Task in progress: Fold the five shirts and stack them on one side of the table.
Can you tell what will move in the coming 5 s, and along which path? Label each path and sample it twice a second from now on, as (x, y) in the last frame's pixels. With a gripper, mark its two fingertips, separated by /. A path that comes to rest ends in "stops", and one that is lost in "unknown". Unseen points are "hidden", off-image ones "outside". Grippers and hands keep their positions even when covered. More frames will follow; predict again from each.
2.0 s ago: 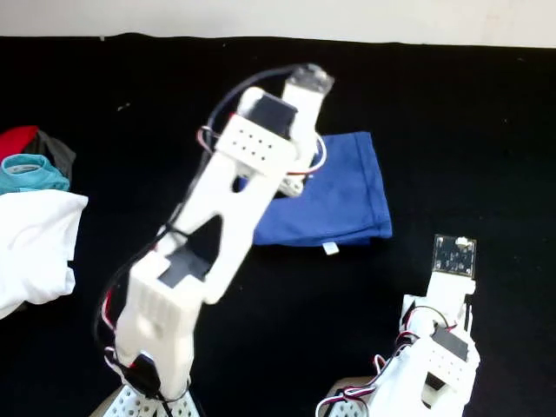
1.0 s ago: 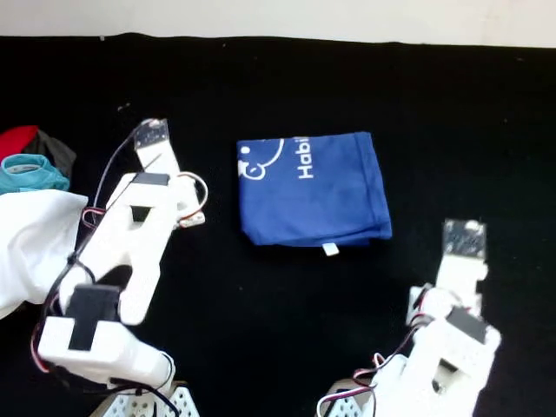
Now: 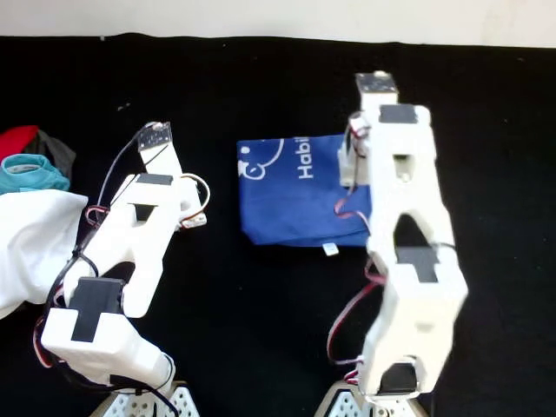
folded blue shirt: (313, 190) (313, 189) (313, 189) (435, 162) (447, 150) stops
left gripper: (181, 233)/(173, 234) (181, 233)/(173, 234) (181, 233)/(173, 234) (181, 233)/(173, 234) (181, 233)/(173, 234) (181, 233)/(173, 234) (181, 233)/(173, 234) (169, 233)/(160, 235) (140, 235)/(129, 238) (112, 236)/(98, 242) (81, 267)/(57, 276)
right gripper: (358, 186)/(387, 185) (344, 182)/(374, 181) (352, 181)/(361, 181) (461, 171)/(469, 173) (470, 160)/(478, 162) (475, 142)/(489, 147) (481, 125)/(501, 132) (465, 143)/(487, 150) (417, 215)/(435, 217) (370, 287)/(384, 285) (361, 301)/(374, 299)

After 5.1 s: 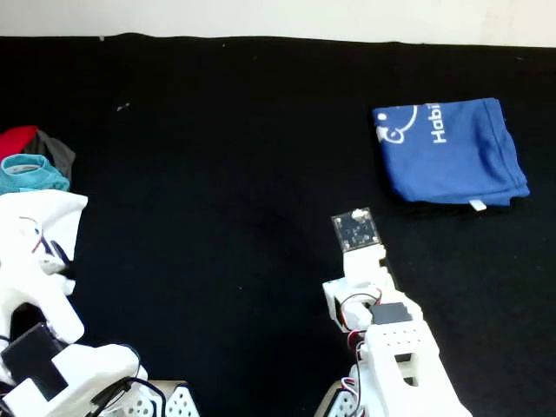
white shirt: (33, 249) (33, 247) (67, 262) (100, 267) (133, 270) (153, 271) (152, 262) (150, 249) (148, 251) (145, 251) (166, 247)
left gripper: (75, 275)/(48, 285) (57, 278)/(52, 281) (142, 233)/(135, 237) (141, 248)/(125, 253) (119, 278)/(92, 285) (96, 312)/(63, 321) (65, 315)/(43, 323) (38, 283)/(32, 288) (39, 282)/(33, 288) (35, 283)/(29, 290) (38, 280)/(29, 292)
right gripper: (361, 301)/(374, 299) (361, 301)/(374, 299) (361, 301)/(374, 299) (360, 301)/(373, 299) (359, 301)/(372, 299) (359, 301)/(372, 299) (359, 301)/(372, 299) (351, 299)/(365, 295) (330, 294)/(347, 285) (251, 278)/(270, 255) (264, 253)/(281, 233)

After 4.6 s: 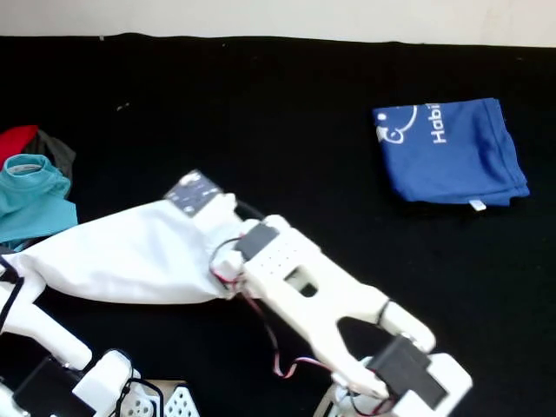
white shirt: (144, 251) (171, 246) (197, 240) (224, 235) (228, 234) (228, 234) (226, 234) (226, 234) (227, 235) (231, 239) (230, 240)
left gripper: (35, 283)/(29, 290) (39, 280)/(29, 292) (44, 276)/(30, 294) (49, 273)/(30, 296) (101, 260)/(71, 275) (105, 242)/(75, 258) (98, 245)/(83, 252) (94, 254)/(86, 257) (99, 266)/(86, 271) (125, 277)/(93, 288) (116, 274)/(86, 290)
right gripper: (235, 275)/(255, 248) (272, 247)/(288, 229) (309, 220)/(321, 210) (346, 193)/(354, 190) (357, 167)/(384, 162) (374, 195)/(401, 184) (362, 212)/(390, 199) (352, 207)/(379, 196) (343, 192)/(371, 185) stops

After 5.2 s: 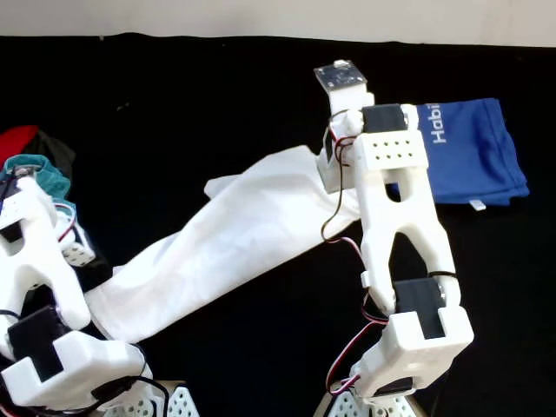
white shirt: (229, 241) (230, 241) (229, 242) (229, 242) (230, 242) (228, 242) (216, 242) (210, 243) (209, 244) (211, 245) (202, 240)
left gripper: (109, 272)/(79, 290) (117, 288)/(92, 304) (104, 297)/(92, 303) (50, 259)/(40, 267) (99, 299)/(79, 311) (104, 309)/(91, 317) (79, 290)/(72, 295) (78, 282)/(60, 292) (90, 286)/(63, 300) (95, 294)/(83, 299) (53, 268)/(46, 274)
right gripper: (343, 194)/(371, 186) (343, 194)/(371, 186) (343, 194)/(371, 186) (343, 194)/(371, 186) (334, 196)/(361, 187) (329, 198)/(356, 187) (322, 189)/(349, 178) (306, 185)/(333, 172) (295, 187)/(321, 173) (295, 187)/(321, 173) (286, 181)/(312, 167)

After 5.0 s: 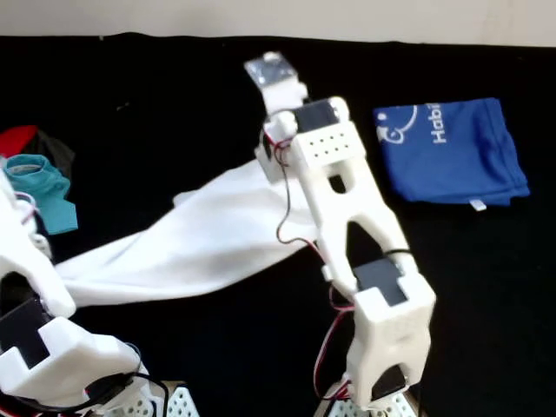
white shirt: (202, 240) (200, 241) (193, 207) (186, 174) (191, 156) (236, 210) (252, 286) (259, 290) stops
left gripper: (53, 268)/(46, 274) (50, 263)/(43, 269) (42, 216)/(35, 223) (34, 170)/(27, 177) (39, 149)/(31, 157) (86, 229)/(78, 235) (105, 281)/(97, 286) (108, 289)/(100, 294) stops
right gripper: (286, 181)/(312, 167) (221, 200)/(244, 182) (254, 159)/(272, 147) (286, 119)/(299, 112) (317, 93)/(326, 90) (338, 152)/(346, 149) (356, 285)/(367, 278) (368, 295)/(390, 280) (334, 234)/(361, 222) (317, 221)/(341, 209) (334, 205)/(343, 202)

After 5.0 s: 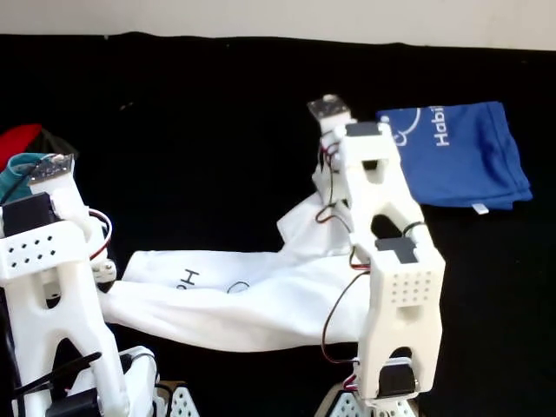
white shirt: (262, 288) (247, 174) (257, 207) (259, 237) (265, 265) (265, 265) (265, 263) (258, 249) (245, 253) (236, 248) (236, 242)
left gripper: (108, 289)/(100, 294) (81, 215)/(73, 222) (116, 281)/(94, 288) (135, 241)/(97, 255) (203, 207)/(173, 208) (222, 210)/(203, 210) (228, 205)/(220, 204) (175, 178)/(166, 178) (129, 209)/(121, 210) (105, 218)/(97, 221) (116, 193)/(92, 203)
right gripper: (334, 205)/(343, 202) (358, 116)/(367, 114) (365, 131)/(374, 129) (390, 208)/(398, 206) (423, 307)/(431, 306) (420, 311)/(429, 309) (416, 303)/(425, 302) (399, 254)/(407, 252) (360, 222)/(368, 218) (323, 198)/(332, 194) (321, 177)/(340, 168)

